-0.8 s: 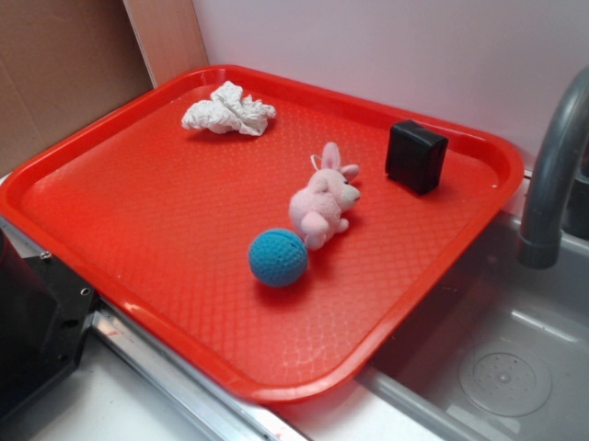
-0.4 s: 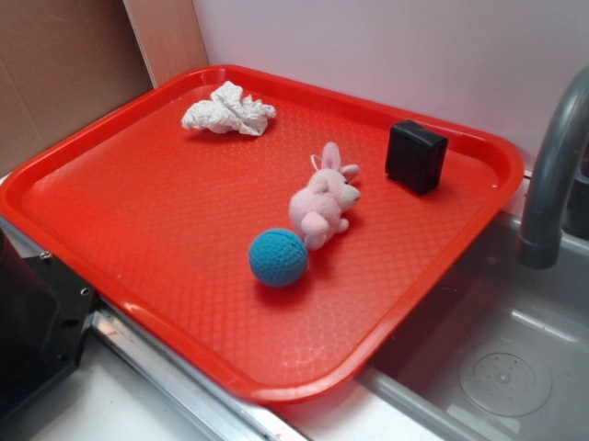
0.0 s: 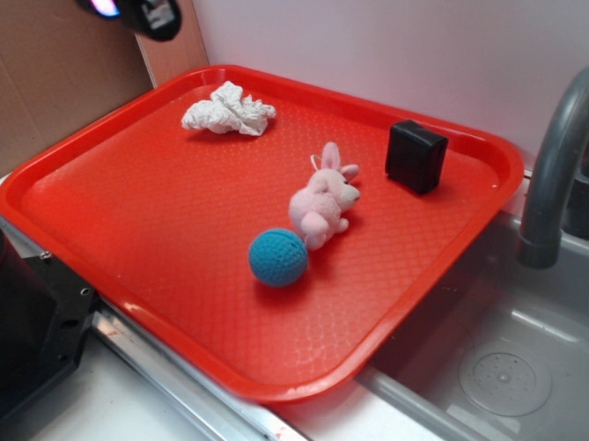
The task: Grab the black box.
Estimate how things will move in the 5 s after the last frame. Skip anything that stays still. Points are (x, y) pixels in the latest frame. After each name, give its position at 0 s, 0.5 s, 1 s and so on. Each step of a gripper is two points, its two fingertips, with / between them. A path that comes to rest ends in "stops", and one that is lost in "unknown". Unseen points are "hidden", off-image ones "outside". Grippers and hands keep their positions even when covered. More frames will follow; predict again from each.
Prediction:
black box: (416, 157) (416, 157) (416, 157) (416, 157) (416, 157) (416, 157) (415, 159) (414, 160) (405, 168) (394, 176) (375, 168)
robot's right gripper: (127, 11)/(171, 23) outside (231, 11)/(256, 18) (346, 69)/(360, 93) (432, 89)/(426, 133) (459, 106)/(435, 145) (432, 115)/(410, 152) (437, 125)/(417, 161) (437, 162)/(418, 195) (431, 187)/(420, 213) (414, 172)/(407, 193)

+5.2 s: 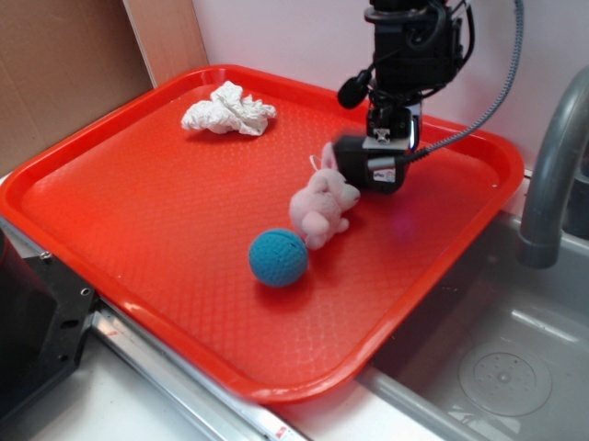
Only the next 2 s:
black box: (367, 164) (372, 170) (364, 164) (353, 139) hidden
pink plush bunny: (322, 200) (321, 201) (316, 201) (306, 202) (305, 202)
robot's right gripper: (407, 154)/(399, 180) (410, 144)/(400, 178) (379, 168)/(370, 203) (363, 170)/(358, 192) (246, 18)/(260, 28)

